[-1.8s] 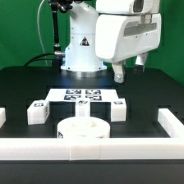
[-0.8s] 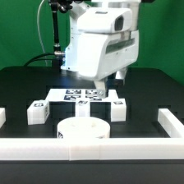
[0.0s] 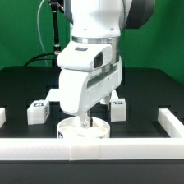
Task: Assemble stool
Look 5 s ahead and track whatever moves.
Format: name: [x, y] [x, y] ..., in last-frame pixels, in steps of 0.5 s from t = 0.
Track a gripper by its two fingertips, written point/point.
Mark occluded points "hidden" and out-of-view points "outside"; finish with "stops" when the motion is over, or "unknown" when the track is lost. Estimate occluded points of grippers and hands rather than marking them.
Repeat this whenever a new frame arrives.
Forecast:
round white stool seat: [84, 131] [84, 131] [81, 131] [77, 131] [84, 132] [100, 132] [128, 132] [139, 131] [143, 132] [141, 132] [138, 131]
gripper: [88, 125]/[101, 113] [85, 132]/[99, 119] [86, 135]/[99, 122] [91, 129]/[94, 127] [92, 128]/[93, 127] [114, 127]/[115, 125] [141, 128]/[142, 126] [152, 128]/[153, 126] [155, 128]/[156, 126] [152, 131]/[157, 123] [148, 117]/[159, 105]

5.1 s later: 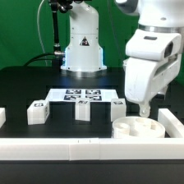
gripper: [146, 113]/[157, 102] [119, 107]/[131, 97] [114, 108]/[129, 99] [105, 107]/[131, 102] [107, 106]/[137, 104] [105, 108]/[134, 109] [101, 109]/[130, 110] [107, 104]/[136, 103] [104, 105]/[132, 105] [107, 110]/[134, 110] [114, 110]/[128, 110]

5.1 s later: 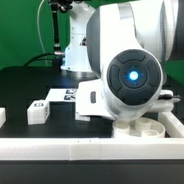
white stool leg: hidden hidden hidden [143, 82] [154, 86] [157, 92] [154, 94] [156, 99] [156, 105] [156, 109] [153, 111]
gripper: [114, 109]/[128, 109] [117, 88]/[132, 87] [121, 92]/[137, 92] [133, 83]/[149, 82] [145, 82]/[163, 81] [149, 87]/[167, 85] [144, 89]/[163, 87] [145, 93]/[164, 91] [146, 101]/[164, 99] [147, 104]/[165, 102] [144, 106]/[162, 104]

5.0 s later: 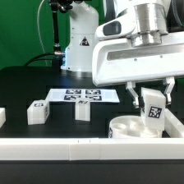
white stool leg: [153, 111] [150, 112] stops
gripper: [144, 106]/[162, 104] [138, 107]/[166, 104] [135, 95]/[172, 91] [138, 88]/[176, 84] [129, 93]/[166, 89] [131, 94]/[167, 88] [135, 97]/[166, 88] [139, 102]/[158, 90] [149, 105]/[152, 91] [156, 104]/[147, 91] [160, 105]/[145, 92]

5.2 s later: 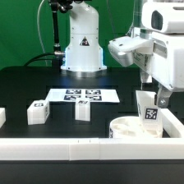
round white stool seat: [136, 131] [135, 131] [135, 131] [139, 130] [143, 130] [147, 130] [148, 130] stops
white stool leg: [150, 112] [148, 112] [149, 111] [152, 111] [156, 111] [160, 111] [164, 112] [168, 113] stops
gripper: [161, 105]/[147, 92] [156, 102]/[150, 95] [152, 102]/[154, 96] [149, 102]/[161, 97] [151, 101]/[167, 98] [150, 100]/[170, 99] [155, 99]/[174, 101] [160, 99]/[173, 103] [160, 97]/[179, 104] [160, 90]/outside [160, 91]/outside

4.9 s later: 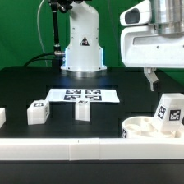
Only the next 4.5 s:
gripper: [160, 90]/outside [161, 93]/outside [163, 95]/outside [165, 99]/outside [166, 105]/[174, 94] [167, 106]/[163, 96] [176, 108]/[159, 98] [173, 106]/[162, 100] [170, 105]/[164, 100] [164, 105]/[169, 100]

